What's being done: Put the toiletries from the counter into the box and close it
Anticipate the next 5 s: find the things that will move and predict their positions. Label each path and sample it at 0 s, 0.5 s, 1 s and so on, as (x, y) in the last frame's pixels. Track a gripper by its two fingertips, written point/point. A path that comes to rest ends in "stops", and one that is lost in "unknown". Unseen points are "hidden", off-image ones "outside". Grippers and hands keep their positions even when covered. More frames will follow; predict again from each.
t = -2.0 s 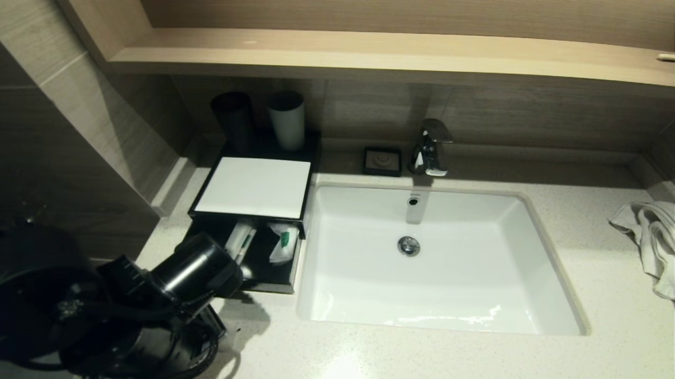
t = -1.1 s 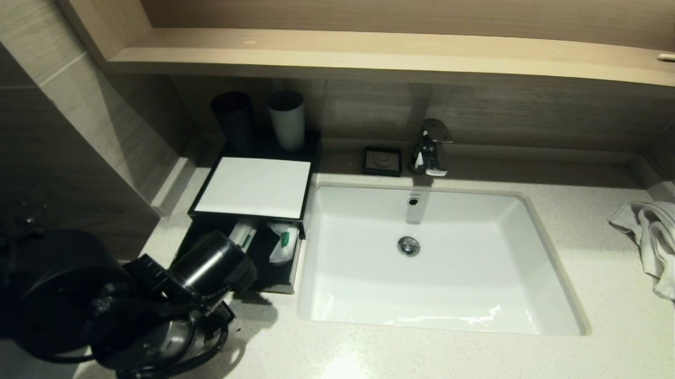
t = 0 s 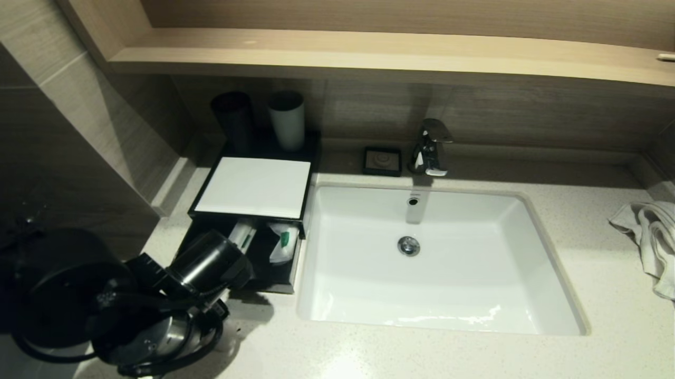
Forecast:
robot's left gripper: (169, 356)/(219, 313) (165, 359)/(221, 308) (168, 361)/(225, 309) (168, 365)/(226, 312) (170, 367)/(227, 313) (172, 364)/(225, 314) (193, 344)/(205, 333) (187, 339)/(192, 334) (159, 342)/(165, 338) (114, 334)/(122, 330) (92, 340)/(100, 340)

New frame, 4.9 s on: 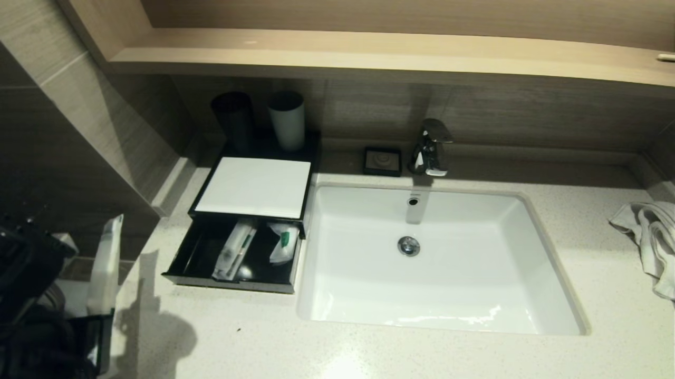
long white toiletry packet: (104, 277) (132, 281) (148, 297) (165, 297) (190, 281) (194, 275) (198, 270) (202, 264) (203, 259) (205, 254) (206, 250)
robot's left gripper: (94, 336)/(103, 335) (104, 338)/(111, 339) (107, 352)/(114, 353) (127, 346)/(134, 348) (156, 326)/(162, 328) (172, 310)/(178, 312) (175, 297)/(180, 298) (185, 284)/(191, 285) (193, 276)/(198, 277) (203, 264)/(208, 265) (199, 256)/(204, 257)

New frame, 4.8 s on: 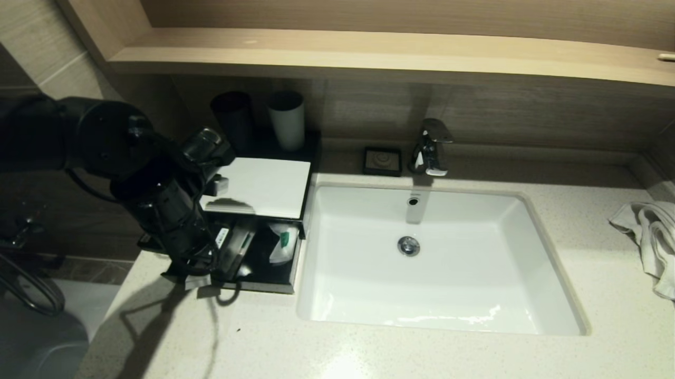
robot's left gripper: (201, 259)/(206, 260) (200, 247)/(204, 248) (205, 241)/(210, 242) (204, 238)/(208, 239) (204, 237)/(209, 239) (193, 233)/(220, 240) (176, 224)/(224, 233) (152, 228)/(212, 238) (138, 266)/(205, 273) (156, 289)/(186, 293) (171, 302)/(173, 302)

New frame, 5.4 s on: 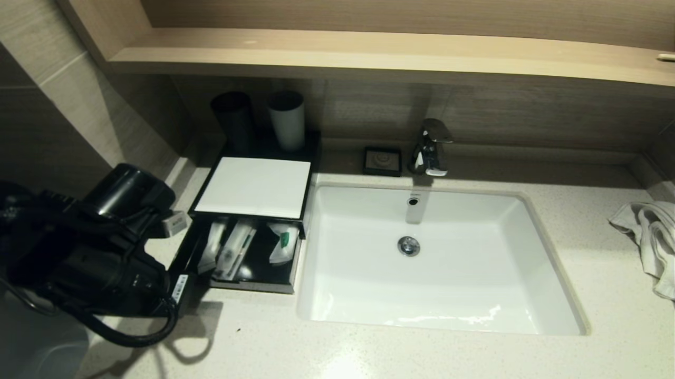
black box drawer: (236, 254) (236, 254) (236, 254) (236, 252) (238, 247) (240, 241) (243, 233) (246, 225) (249, 216) (251, 207) (253, 203)
robot's left gripper: (179, 305)/(181, 305) (188, 303)/(190, 303) (196, 296)/(197, 296) (205, 286)/(206, 286) (210, 277)/(211, 277) (215, 270)/(216, 270) (220, 261)/(222, 261) (226, 251)/(227, 251) (233, 242)/(234, 242) (239, 232)/(240, 232) (243, 227)/(244, 227)

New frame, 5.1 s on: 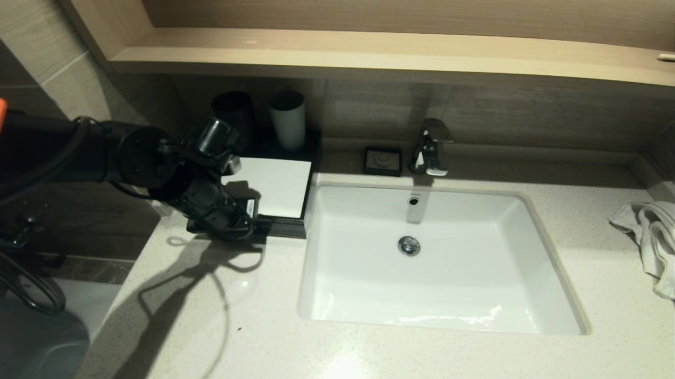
robot's left gripper: (243, 226)/(244, 226) (240, 223)/(241, 223) (213, 246)/(214, 246) (173, 275)/(174, 275) (110, 266)/(112, 266) (52, 248)/(54, 248) outside outside outside outside outside

